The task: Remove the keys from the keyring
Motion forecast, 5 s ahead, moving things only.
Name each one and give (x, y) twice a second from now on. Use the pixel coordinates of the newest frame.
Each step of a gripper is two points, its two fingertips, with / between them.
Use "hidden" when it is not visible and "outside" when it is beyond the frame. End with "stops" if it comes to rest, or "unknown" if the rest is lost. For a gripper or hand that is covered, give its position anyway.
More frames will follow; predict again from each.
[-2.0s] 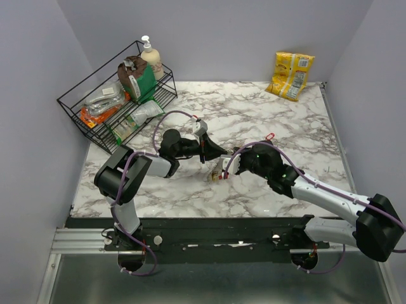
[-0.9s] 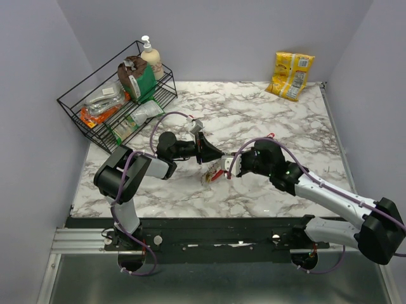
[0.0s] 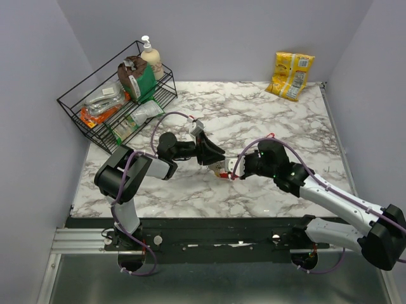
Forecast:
keyring with keys and red-edged metal tag: (221, 170) (225, 171) (224, 171) (224, 171) (223, 171) (222, 172) (223, 174) (228, 180) stops
robot's left gripper: (225, 151)/(226, 156) (228, 155)/(228, 160) (228, 153)/(229, 160) (229, 155)/(230, 161) (229, 154)/(230, 160) (230, 158)/(231, 162) (230, 162)/(231, 165) (230, 164)/(230, 165) (230, 164)/(230, 164) (227, 158)/(227, 158) (226, 158)/(226, 158)

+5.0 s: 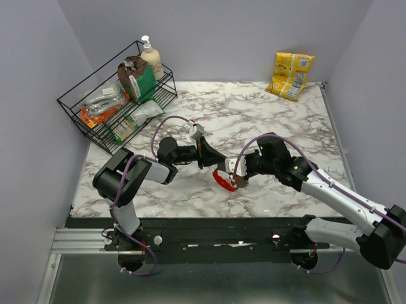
robot's left gripper: (226, 158)/(226, 158) (226, 158)/(226, 158) (225, 158)/(225, 158) (224, 160)/(224, 160) (223, 158)/(223, 158) (221, 154)/(222, 158) (222, 154)/(223, 158) (225, 159)/(226, 164) (225, 156)/(226, 162) (224, 149)/(225, 157) (228, 161)/(228, 169)
robot's right gripper: (237, 161)/(237, 161) (237, 163)/(237, 163) (236, 163)/(236, 163) (233, 166)/(233, 166) (233, 163)/(233, 163) (239, 165)/(239, 165) (235, 167)/(235, 167) stops

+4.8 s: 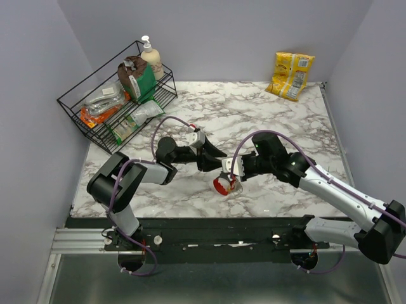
robot's left gripper: (227, 155)/(227, 164) (229, 163)/(228, 170) (230, 168)/(229, 171) (230, 170)/(230, 170) (230, 170)/(230, 170) (227, 165)/(227, 165) (226, 166)/(226, 166) (226, 166)/(226, 166) (225, 162)/(225, 168) (221, 155)/(221, 164) (227, 160)/(227, 169)

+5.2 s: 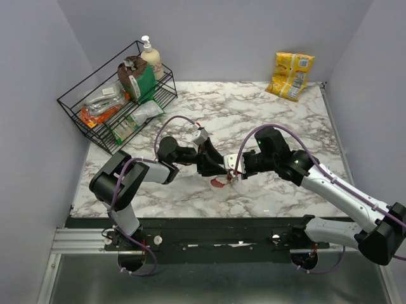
robot's left gripper: (228, 163)/(228, 171) (229, 168)/(228, 172) (229, 170)/(229, 170) (227, 165)/(227, 165) (225, 161)/(225, 161) stops

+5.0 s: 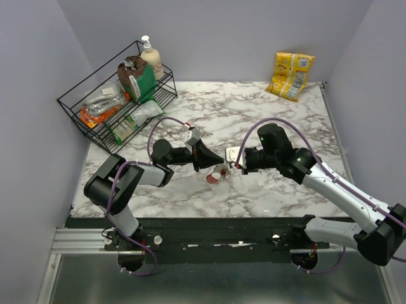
keyring with keys and red-edged metal tag: (218, 174) (222, 174) (221, 171) (218, 169) (214, 166) (214, 165) (222, 161) (225, 162) (229, 164) (230, 167) (223, 169)
robot's left gripper: (223, 160)/(223, 160) (225, 160)/(225, 160) (220, 155)/(220, 155) (217, 153)/(217, 153) (217, 148)/(217, 148) (218, 147)/(218, 147) (213, 143)/(215, 148) (215, 144)/(217, 152) (218, 147)/(220, 154) (221, 150)/(223, 157) (224, 155)/(224, 157)
robot's right gripper: (231, 163)/(231, 163) (230, 160)/(230, 160) (226, 164)/(226, 164) (221, 164)/(221, 164) (218, 161)/(218, 161) (220, 158)/(220, 158) (227, 147)/(227, 147) (233, 148)/(233, 148) (230, 149)/(230, 149) (226, 153)/(226, 153) (225, 153)/(225, 153)

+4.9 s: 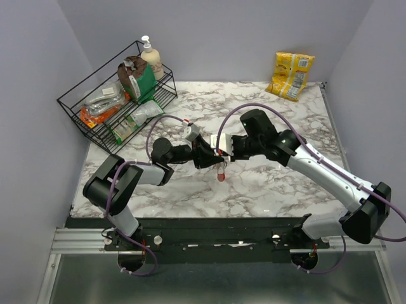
keyring with keys and red-edged metal tag: (221, 169) (228, 170) (227, 169) (223, 166) (220, 161) (221, 157) (221, 158) (218, 158) (219, 153) (224, 153) (218, 155)
robot's left gripper: (223, 153)/(224, 158) (224, 156)/(224, 156) (223, 156)/(223, 156) (219, 151)/(219, 151) (217, 146)/(217, 146) (220, 145)/(220, 145) (218, 145)/(218, 145) (215, 143)/(215, 143) (216, 139)/(216, 139) stops
robot's right gripper: (225, 153)/(225, 153) (225, 152)/(225, 152) (226, 150)/(226, 150) (227, 153)/(227, 153) (226, 149)/(226, 149) (225, 143)/(225, 143) (227, 146)/(227, 146) (226, 146)/(226, 146) (227, 142)/(227, 142) (226, 137)/(226, 137) (227, 143)/(227, 143)

